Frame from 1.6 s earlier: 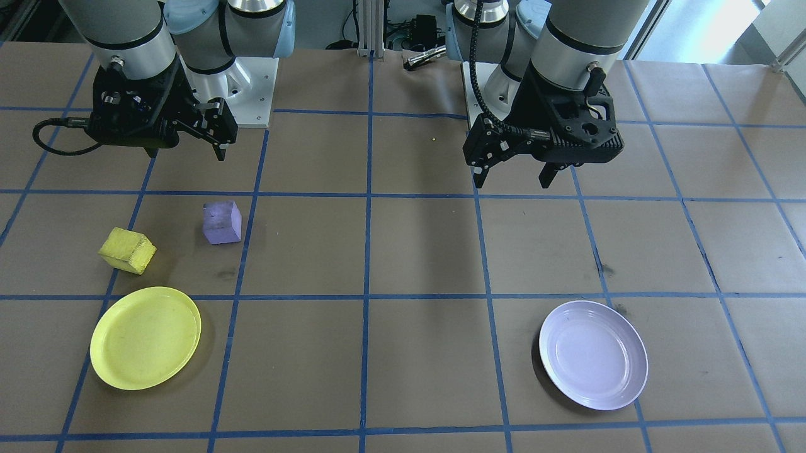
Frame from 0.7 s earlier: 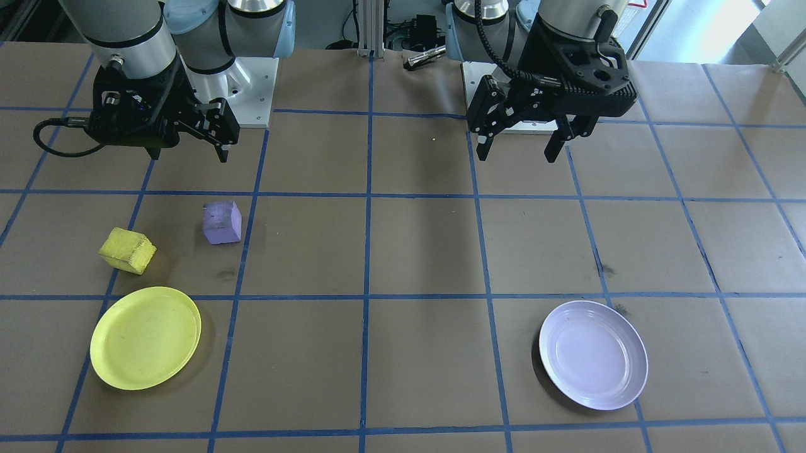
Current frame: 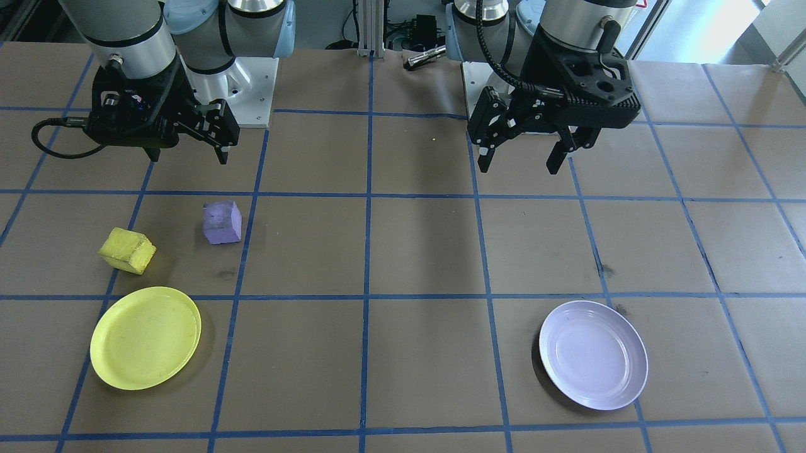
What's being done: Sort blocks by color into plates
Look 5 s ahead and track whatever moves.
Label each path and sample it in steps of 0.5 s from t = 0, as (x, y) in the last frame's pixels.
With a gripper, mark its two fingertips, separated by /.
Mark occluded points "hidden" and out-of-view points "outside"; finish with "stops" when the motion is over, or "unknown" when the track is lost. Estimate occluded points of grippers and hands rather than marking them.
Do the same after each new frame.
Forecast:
robot's left gripper: (550, 172)/(485, 170) (549, 177)/(485, 176) (549, 182)/(485, 180) (549, 183)/(485, 182) (549, 183)/(485, 182) (549, 183)/(485, 182) (549, 183)/(485, 182) (549, 182)/(485, 181) (554, 177)/(490, 177) (565, 177)/(501, 179) (566, 180)/(502, 182)

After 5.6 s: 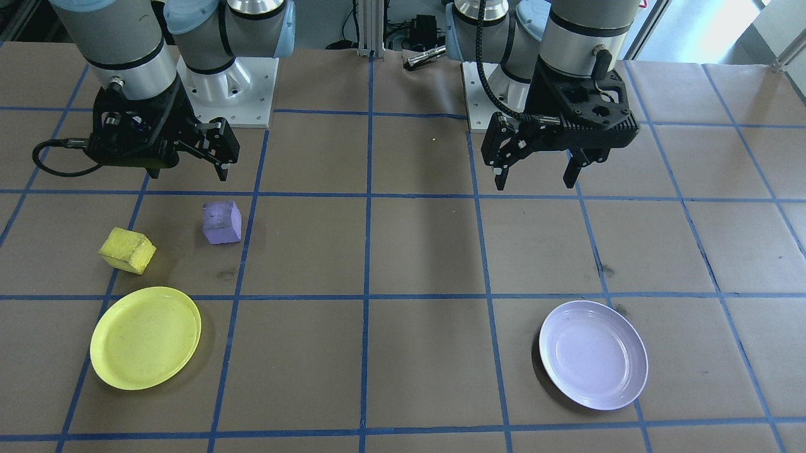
robot's left gripper: (566, 183)/(502, 185) (566, 197)/(502, 199) (566, 214)/(502, 215) (566, 217)/(501, 217) stops

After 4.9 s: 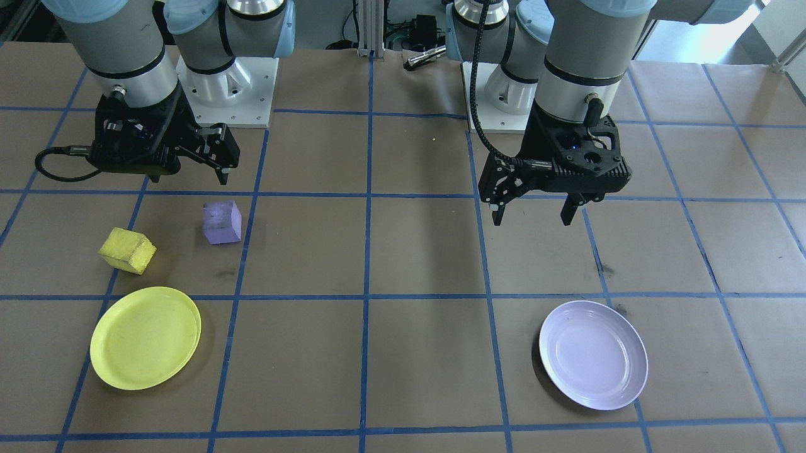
robot's right gripper: (223, 180)/(161, 178) (223, 183)/(161, 181) (226, 204)/(164, 202) (224, 208)/(162, 206) (214, 173)/(149, 169) (223, 147)/(159, 145) stops

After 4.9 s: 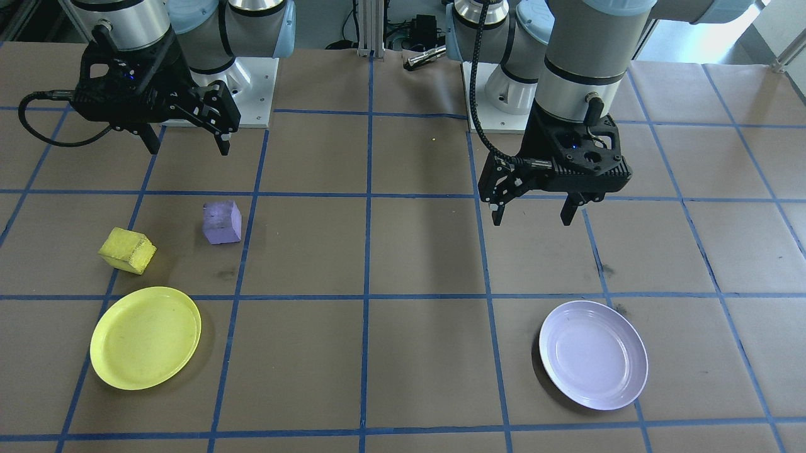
yellow foam block: (127, 250) (127, 250) (127, 250) (127, 250) (127, 250) (127, 250) (127, 250) (127, 250) (126, 253) (117, 266) (109, 280)
robot's right gripper: (224, 151)/(159, 150) (225, 152)/(160, 151) (224, 152)/(159, 151) (179, 178)/(116, 170) (132, 201)/(77, 185) (127, 217)/(77, 201) (135, 244)/(88, 230) (143, 249)/(97, 237) (132, 247)/(128, 246) (123, 251)/(123, 251) (97, 266)/(97, 266)

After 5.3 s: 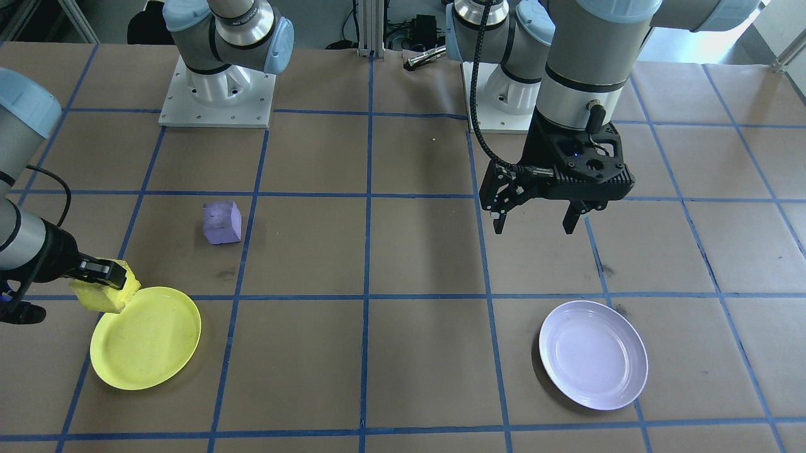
yellow foam block: (105, 287) (118, 313) (128, 334) (130, 346) stops
purple foam block: (222, 223) (222, 223) (222, 223) (222, 223) (222, 223) (222, 223) (222, 223) (222, 223) (220, 226) (219, 229) (237, 233)
robot's left gripper: (565, 229)/(500, 229) (563, 236)/(499, 237) (548, 267)/(489, 268) (563, 280)/(506, 282) (575, 262)/(517, 265) (582, 234)/(523, 237) (594, 191)/(534, 194) (595, 169)/(535, 172) (599, 150)/(537, 152) stops
robot's right gripper: (109, 280)/(109, 280) (132, 318)/(114, 317) (151, 321)/(99, 321) (147, 283)/(91, 283) (225, 235)/(173, 241) (247, 217)/(200, 223) (241, 213)/(195, 219) (240, 212)/(198, 217) (229, 212)/(217, 213) (222, 215)/(222, 215) (223, 217)/(223, 217)

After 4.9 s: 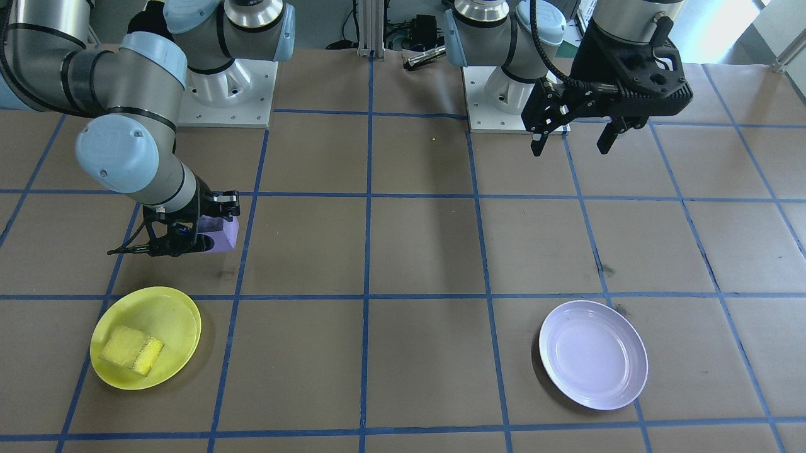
purple foam block: (218, 232) (306, 237) (394, 242) (414, 249) (417, 257) (419, 264) stops
robot's left gripper: (601, 149)/(539, 151) (602, 149)/(540, 151) (603, 149)/(541, 152) (627, 148)/(565, 150) (631, 148)/(568, 150) (630, 150)/(568, 151) (604, 175)/(544, 172) (518, 221)/(459, 214) (481, 254)/(426, 250) (464, 260)/(415, 258) (457, 265)/(411, 263)
robot's right gripper: (216, 218)/(216, 218) (284, 215)/(284, 215) (396, 220)/(396, 220) (445, 236)/(405, 239) (441, 234)/(395, 238) (420, 207)/(370, 216) (311, 199)/(254, 210) (243, 187)/(180, 193) (229, 178)/(165, 183) (225, 169)/(160, 173) (228, 172)/(164, 175)

